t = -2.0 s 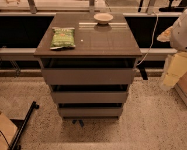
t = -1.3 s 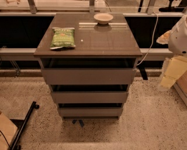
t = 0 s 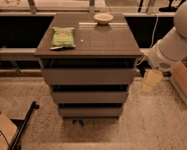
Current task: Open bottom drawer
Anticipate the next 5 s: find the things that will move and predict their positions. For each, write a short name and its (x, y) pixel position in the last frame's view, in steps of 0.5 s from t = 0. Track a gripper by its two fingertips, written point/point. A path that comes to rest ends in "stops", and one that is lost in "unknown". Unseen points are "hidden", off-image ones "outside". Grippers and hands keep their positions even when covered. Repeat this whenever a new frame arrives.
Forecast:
robot gripper: (144, 93)/(144, 54) (133, 102)/(137, 65) (125, 110)/(131, 76) (120, 115)/(129, 83) (118, 118)/(128, 86) (115, 122)/(126, 92) (112, 128)/(123, 101) (110, 128)/(121, 104) (108, 123)/(119, 102) (107, 123)/(118, 103) (102, 125)/(115, 107)

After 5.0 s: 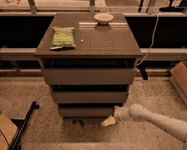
robot gripper: (102, 125)/(115, 107) (100, 123)/(113, 107) (101, 120)/(113, 105) (102, 116)/(113, 104) (103, 116)/(114, 104) stops

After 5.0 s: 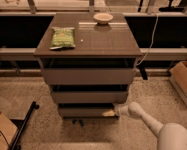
robot gripper: (103, 115)/(113, 104) (103, 111)/(108, 106) (101, 111)/(103, 109) (101, 112)/(102, 110) (100, 114)/(103, 110) (98, 116)/(103, 111) (97, 118)/(104, 111) (97, 118)/(104, 111) (97, 118)/(104, 111) (98, 116)/(103, 111) (102, 112)/(103, 110)

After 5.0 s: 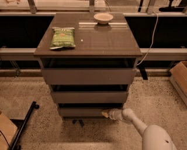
robot gripper: (102, 112)/(103, 110) (106, 110)/(107, 108) (107, 109)/(109, 107) (106, 110)/(107, 108) (105, 108)/(106, 106) (102, 109)/(108, 103) (101, 113)/(110, 104) (101, 113)/(110, 104) (101, 112)/(110, 104) (104, 108)/(108, 104) (102, 108)/(105, 105)

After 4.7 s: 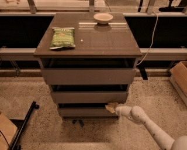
robot gripper: (105, 106)/(108, 103) (100, 109)/(104, 105) (95, 113)/(103, 106) (96, 112)/(104, 105) (97, 111)/(104, 106) (99, 110)/(103, 106) (101, 109)/(103, 107) stops

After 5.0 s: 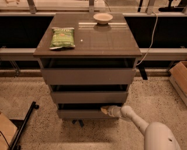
gray drawer: (90, 112) (90, 111) (90, 111) (90, 113) (90, 114) (90, 115) stops
robot gripper: (101, 109)/(103, 107) (97, 113)/(108, 105) (96, 115)/(110, 105) (99, 113)/(107, 108) (105, 114)/(109, 111) (109, 115)/(111, 113) (114, 119)/(115, 117) (117, 121)/(119, 119) (111, 120)/(116, 117) (105, 120)/(112, 116) (103, 122)/(114, 115)

